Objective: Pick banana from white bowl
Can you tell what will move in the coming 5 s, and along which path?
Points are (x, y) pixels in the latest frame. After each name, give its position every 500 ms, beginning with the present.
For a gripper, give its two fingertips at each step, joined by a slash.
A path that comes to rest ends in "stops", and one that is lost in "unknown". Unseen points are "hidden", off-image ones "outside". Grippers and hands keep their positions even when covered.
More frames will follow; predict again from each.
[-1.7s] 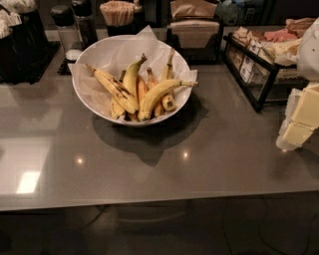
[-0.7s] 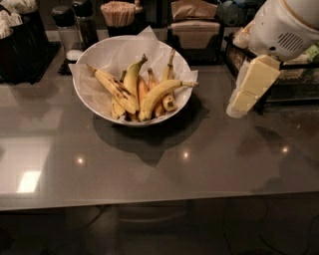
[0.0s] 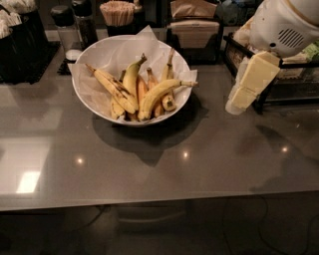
robot gripper: (233, 112)/(231, 107) (200, 109)/(198, 104) (176, 106)/(175, 102) (157, 104)/(155, 100) (151, 103)/(150, 99) (152, 101)/(151, 96) (145, 97)/(147, 90) (135, 93)/(138, 87) (125, 90)/(129, 84) (119, 88)/(122, 83) (116, 91)/(118, 86)

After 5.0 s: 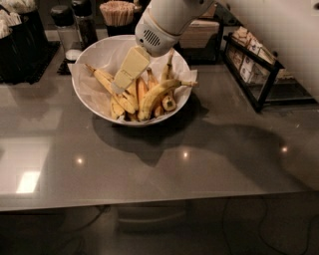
robot gripper: (116, 91)/(118, 86) (119, 88)/(124, 83) (121, 84)/(130, 79) (118, 83)/(130, 78) (105, 85)/(123, 78) (96, 87)/(119, 78) (97, 88)/(119, 80) (107, 96)/(127, 88) (113, 100)/(131, 92) (114, 102)/(126, 93) (117, 103)/(127, 93)

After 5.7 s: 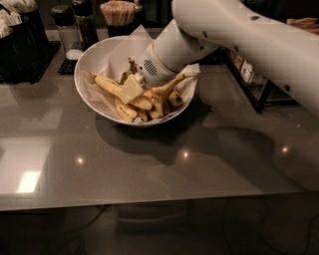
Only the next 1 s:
brown-streaked yellow banana: (122, 92) (117, 82) (124, 75)
robot gripper: (123, 102)/(130, 92) (123, 94)/(130, 85) (138, 92)/(142, 82)

